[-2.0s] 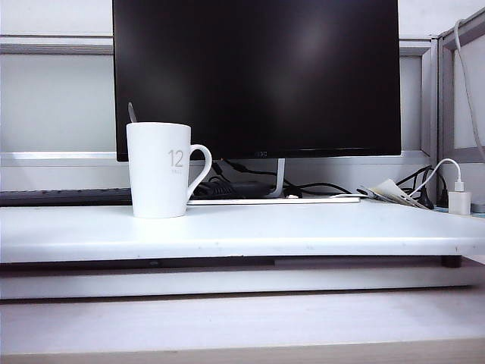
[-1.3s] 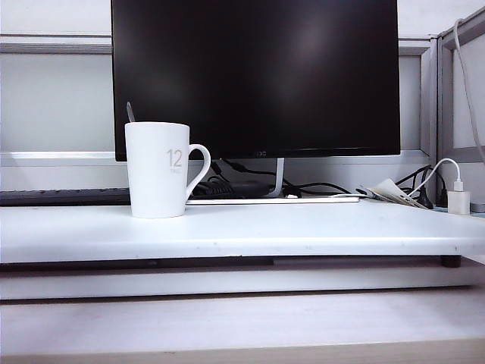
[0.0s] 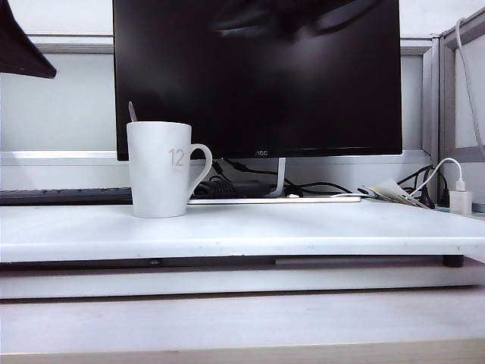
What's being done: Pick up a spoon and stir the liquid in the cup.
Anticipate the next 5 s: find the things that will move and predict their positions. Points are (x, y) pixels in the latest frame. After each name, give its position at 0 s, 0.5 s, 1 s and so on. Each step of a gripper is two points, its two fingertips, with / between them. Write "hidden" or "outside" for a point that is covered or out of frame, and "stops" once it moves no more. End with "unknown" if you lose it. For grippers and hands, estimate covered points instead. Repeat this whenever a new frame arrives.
metal spoon: (149, 158) (149, 158) (149, 158) (149, 158) (152, 158) (165, 155) (176, 147) (157, 154) (176, 146) (177, 155) (160, 136)
white mug: (163, 169) (163, 169) (163, 169) (163, 169) (163, 169) (163, 169) (172, 168) (168, 168) (169, 168) (168, 168) (173, 168)
left gripper: (55, 77)/(56, 71) (55, 77)/(56, 71) (54, 77)/(55, 71) (54, 77)/(55, 71) (56, 76)/(58, 70) (57, 74)/(58, 67) (59, 72)/(61, 66) stops
right gripper: (211, 28)/(223, 34) (147, 58)/(170, 66) (113, 84)/(142, 91) (119, 111)/(141, 113) (133, 116)/(140, 116) (158, 111)/(164, 111) (172, 103)/(177, 103) (147, 112)/(154, 111) (166, 100)/(172, 100) (173, 113)/(179, 112) (159, 90)/(165, 90)

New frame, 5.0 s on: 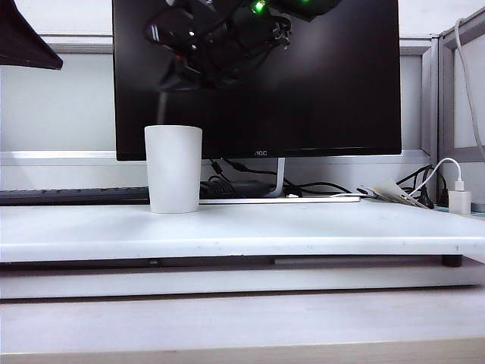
metal spoon: (159, 135) (179, 146) (169, 148) (184, 154) (183, 157) (177, 149) (171, 155) (172, 148) (169, 152) (180, 148) (183, 151)
left gripper: (61, 68)/(62, 62) (61, 67)/(63, 61) (61, 67)/(63, 61) (61, 67)/(62, 61) (61, 67)/(63, 61) (62, 67)/(64, 61) (63, 67)/(64, 61) (66, 61)/(67, 55) (73, 47)/(74, 41) stops
right gripper: (158, 88)/(164, 89) (176, 102)/(182, 102) (165, 104)/(171, 104) (185, 112)/(190, 112) (183, 114)/(189, 114) (179, 105)/(185, 105) (173, 111)/(179, 111) (172, 103)/(178, 104) (170, 109)/(176, 109) (178, 104)/(184, 104) (179, 107)/(185, 107)

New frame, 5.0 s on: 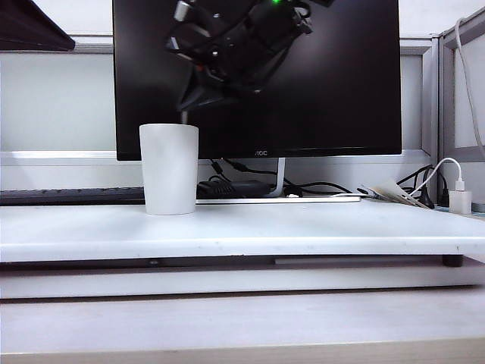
metal spoon: (183, 152) (177, 145) (171, 158) stops
right gripper: (179, 108)/(185, 108) (177, 87)/(188, 89) (174, 67)/(194, 71) outside outside outside outside outside outside outside outside

